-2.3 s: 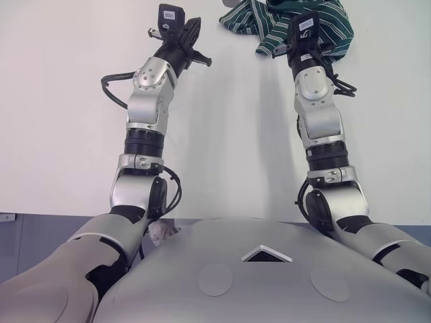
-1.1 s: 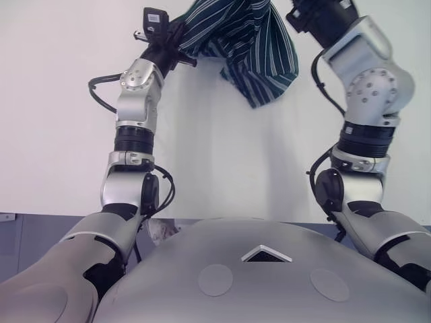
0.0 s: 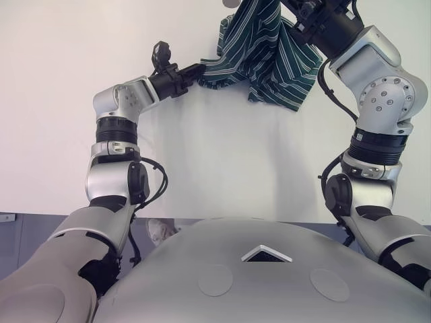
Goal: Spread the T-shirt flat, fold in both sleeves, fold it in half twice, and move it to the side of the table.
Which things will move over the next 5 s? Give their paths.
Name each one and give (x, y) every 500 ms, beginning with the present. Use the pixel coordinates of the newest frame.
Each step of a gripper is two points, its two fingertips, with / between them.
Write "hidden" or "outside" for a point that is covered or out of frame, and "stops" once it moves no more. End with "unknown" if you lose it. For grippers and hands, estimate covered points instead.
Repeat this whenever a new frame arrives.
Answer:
green striped T-shirt: (265, 55) (265, 55) (267, 55) (234, 42) (222, 22) (230, 9) (222, 71) (220, 102) (217, 133) (222, 134) (222, 135)
left gripper: (204, 65)/(205, 68) (181, 37)/(182, 40) (216, 67)/(218, 70) outside outside outside (155, 92)/(155, 96) (171, 87)/(171, 92) (188, 83)/(188, 87) (186, 53)/(187, 56) (187, 57)/(188, 60)
right gripper: outside outside outside outside outside outside (315, 112)/(316, 108) (275, 106)/(275, 102) (234, 100)/(235, 97) (278, 102)/(279, 99) (260, 96)/(261, 92)

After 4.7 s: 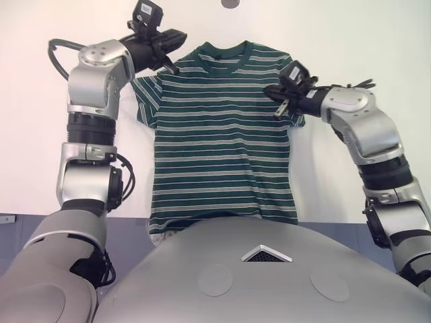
green striped T-shirt: (222, 135) (222, 135) (216, 126) (217, 118) (222, 112) (228, 107) (233, 102) stops
left gripper: (186, 34)/(187, 37) (188, 73)/(189, 76) (189, 64)/(190, 67) (178, 39)/(180, 43) (168, 28)/(170, 31) (164, 32)/(166, 37) (159, 37)/(161, 42) (155, 40)/(157, 45) (150, 41)/(152, 46) (151, 43)/(153, 48) (168, 35)/(170, 39)
right gripper: (263, 92)/(264, 89) (258, 98)/(259, 95) (257, 99)/(258, 95) (262, 88)/(263, 84) (266, 77)/(268, 74) (268, 73)/(270, 69) (271, 68)/(273, 64) stops

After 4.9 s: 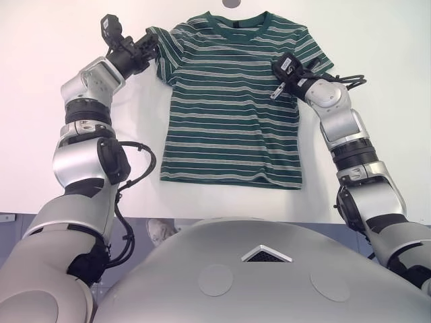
green striped T-shirt: (236, 100) (239, 102) (239, 102) (238, 102) (235, 104) (235, 104) (235, 106) (236, 112) (243, 84) stops
left gripper: (156, 34)/(158, 38) (216, 38)/(218, 43) (213, 50)/(214, 55) (190, 40)/(196, 46) (188, 44)/(190, 48) (164, 82)/(170, 104) (171, 140)/(166, 166) (175, 163)/(168, 174) (197, 64)/(197, 67) (180, 110)/(180, 113) (180, 95)/(180, 98)
right gripper: (271, 66)/(274, 63) (269, 65)/(272, 62) (323, 53)/(325, 46) (315, 71)/(316, 63) (266, 52)/(269, 47) (301, 96)/(307, 83) (300, 180)/(299, 166) (298, 184)/(296, 180) (316, 79)/(319, 71) (304, 102)/(306, 96) (301, 116)/(303, 110)

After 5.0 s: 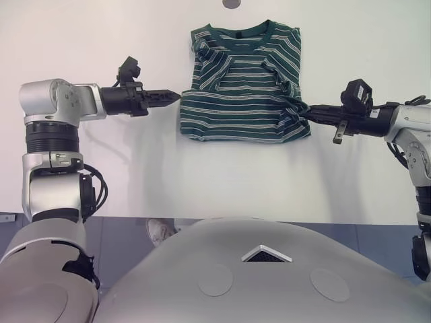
green striped T-shirt: (246, 85) (246, 75) (246, 65) (247, 64) (237, 67) (229, 79) (228, 82) (229, 83) (228, 83) (228, 85) (228, 75)
left gripper: (180, 95)/(180, 98) (180, 59)/(180, 62) (180, 22)/(181, 26) (164, 9)/(173, 11) (225, 83)/(225, 90) (178, 72)/(179, 83) (169, 96)/(169, 109) (181, 110)/(176, 122) (182, 116)/(180, 122) (182, 121)/(180, 126) (183, 76)/(183, 80)
right gripper: (301, 116)/(303, 110) (307, 73)/(310, 68) (314, 31)/(317, 25) (319, 10)/(328, 5) (279, 66)/(279, 60) (268, 96)/(270, 82) (261, 128)/(259, 113) (257, 134)/(254, 121) (263, 137)/(262, 124) (259, 136)/(255, 132) (272, 86)/(270, 81)

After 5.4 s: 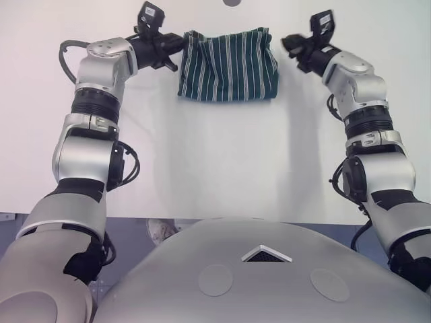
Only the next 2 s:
green striped T-shirt: (228, 67) (228, 67) (387, 99) (417, 105) (417, 104)
left gripper: (185, 39)/(186, 44) (153, 24)/(158, 26) (154, 50)/(158, 49) (158, 34)/(163, 32) (166, 25)/(171, 24)
right gripper: (284, 46)/(282, 40) (223, 59)/(227, 53) (389, 97)/(393, 93) (371, 31)/(376, 27) (350, 14)/(356, 12)

